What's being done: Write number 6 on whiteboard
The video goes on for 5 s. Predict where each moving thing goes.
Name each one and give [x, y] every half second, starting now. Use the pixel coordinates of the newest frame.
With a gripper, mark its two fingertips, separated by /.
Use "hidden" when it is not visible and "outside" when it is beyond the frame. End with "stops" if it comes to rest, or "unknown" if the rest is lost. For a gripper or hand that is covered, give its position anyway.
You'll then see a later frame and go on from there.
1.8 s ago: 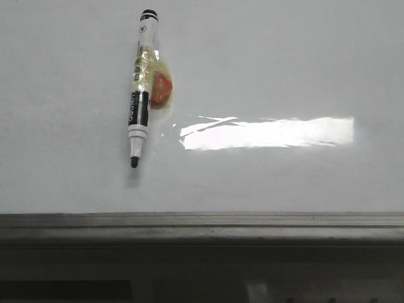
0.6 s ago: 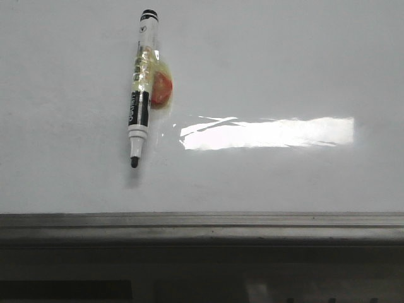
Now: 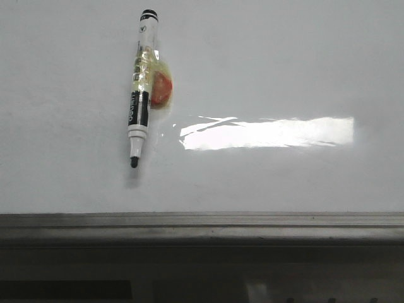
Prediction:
black-and-white marker with taped red magnet: [143, 88] [143, 88] [143, 88] [143, 88] [143, 88] [143, 88] [159, 48] [223, 48] [260, 48] [257, 27] [290, 8]
left gripper: outside outside outside [71, 52]/[33, 82] [121, 78]/[77, 105] [155, 121]/[129, 131] [164, 97]/[151, 98] [224, 128]/[209, 125] [259, 146]/[243, 140] [302, 49]/[271, 51] outside

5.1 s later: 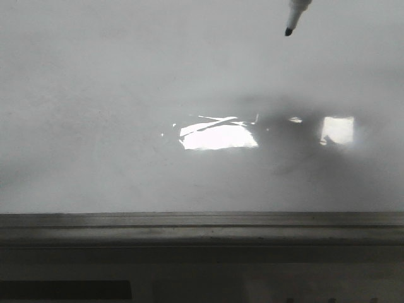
black-and-white marker with taped red magnet: [299, 5] [258, 6] [254, 5] [248, 5] hidden hidden hidden [280, 19] [308, 74] [266, 67] [243, 22]
right gripper: outside outside outside outside outside outside outside outside [284, 60]/[297, 43] [236, 38]/[251, 26] outside

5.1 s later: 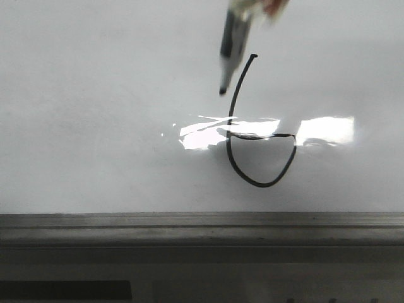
black-and-white marker with taped red magnet: [241, 11] [258, 12] [275, 13] [264, 11] [246, 13] [235, 19] [230, 19] [237, 16] [243, 13] [220, 55] [173, 52]
left gripper: outside outside [304, 158]/[268, 119] [305, 154]/[275, 111] [344, 95]/[303, 82] [361, 47]/[312, 51] [369, 51]/[319, 54] [352, 33]/[306, 36] [333, 18]/[292, 21] [255, 137]/[233, 132] [196, 117]/[179, 119]

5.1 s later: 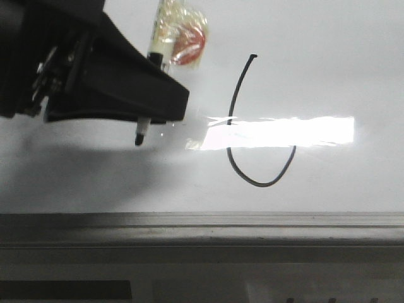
black-and-white marker with taped red magnet: [162, 49] [139, 22] [129, 48] [137, 59] [150, 67] [152, 74] [155, 81] stops
left gripper: [186, 106]/[168, 110] [163, 66]/[142, 71] [152, 95]/[131, 98] [158, 104]/[137, 107] [173, 110]/[148, 114] outside outside outside outside outside outside

